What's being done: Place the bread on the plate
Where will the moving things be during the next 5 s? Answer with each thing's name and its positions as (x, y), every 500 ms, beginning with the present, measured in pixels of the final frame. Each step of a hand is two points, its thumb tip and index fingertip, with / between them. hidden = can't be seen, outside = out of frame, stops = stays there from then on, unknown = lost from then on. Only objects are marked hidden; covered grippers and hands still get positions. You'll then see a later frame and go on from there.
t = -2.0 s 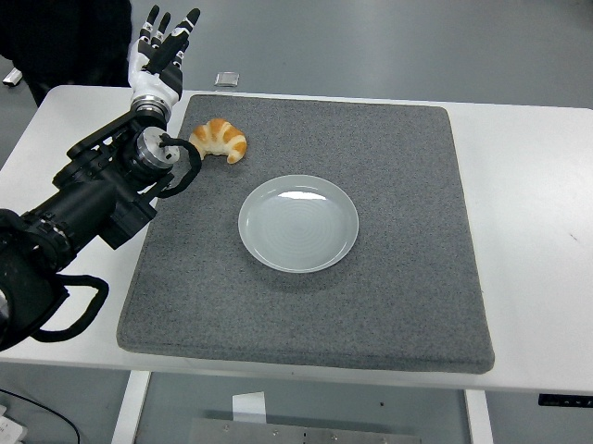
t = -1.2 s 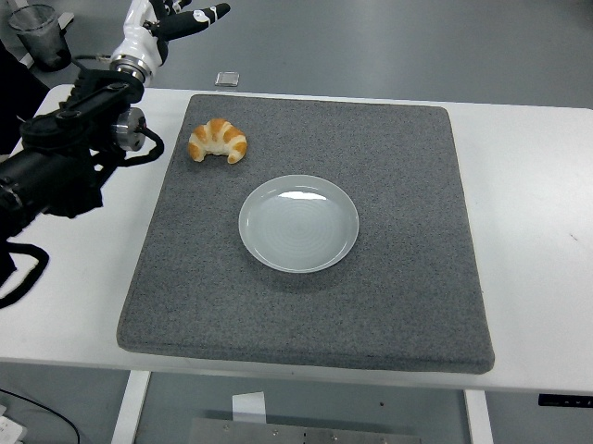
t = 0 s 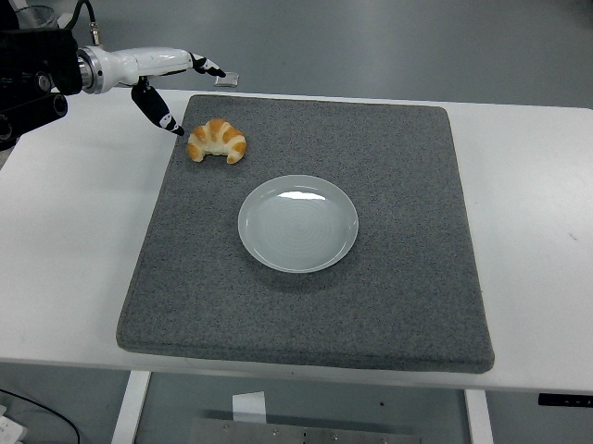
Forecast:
croissant: (218, 139) (218, 139) (218, 139) (218, 139) (218, 139) (221, 137) (222, 138) (222, 138) (222, 138) (231, 118) (243, 39)
black and white robot hand: (182, 132)/(223, 75) (185, 144)/(228, 89) (194, 155)/(235, 103) (207, 162)/(244, 107) (209, 159)/(243, 106) (217, 157)/(246, 105) (225, 161)/(250, 118) (225, 156)/(246, 125) (227, 151)/(244, 126) (236, 131)/(252, 107) (251, 56)/(269, 29)

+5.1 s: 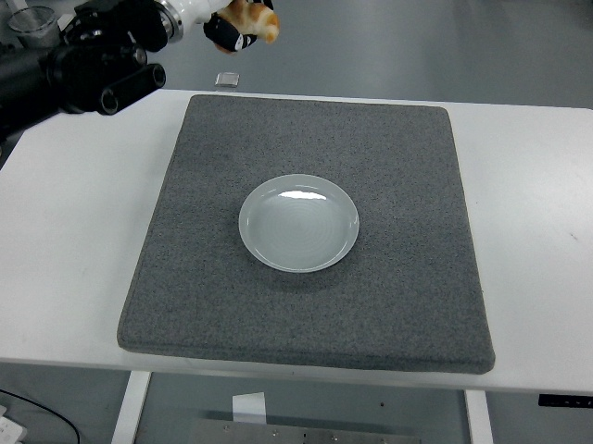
croissant: (246, 20) (320, 31) (353, 118) (321, 174) (308, 212) (299, 224) (298, 228) (301, 222) stops
black and white robot hand: (254, 38)/(272, 10) (328, 50)/(353, 21) (356, 138)/(388, 116) (324, 192)/(357, 177) (309, 226)/(341, 216) (300, 238)/(330, 228) (299, 241)/(329, 231) (302, 238)/(339, 223) (300, 244)/(365, 204) (318, 161)/(378, 90) (303, 59)/(313, 0)

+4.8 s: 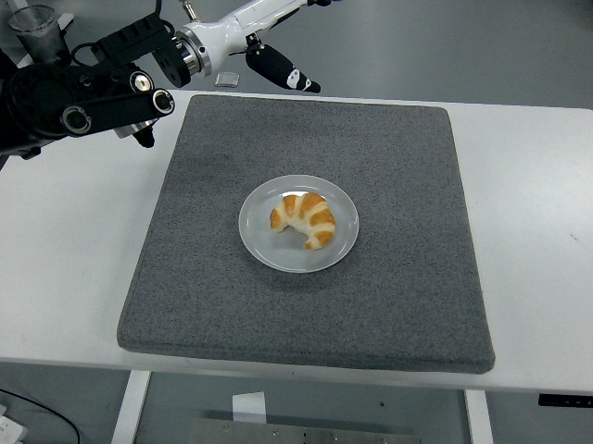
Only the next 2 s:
black and white robot hand: (318, 89)/(357, 0) (284, 19)/(254, 0) (258, 25)/(214, 9) (239, 56)/(194, 41) (214, 38)/(170, 24)

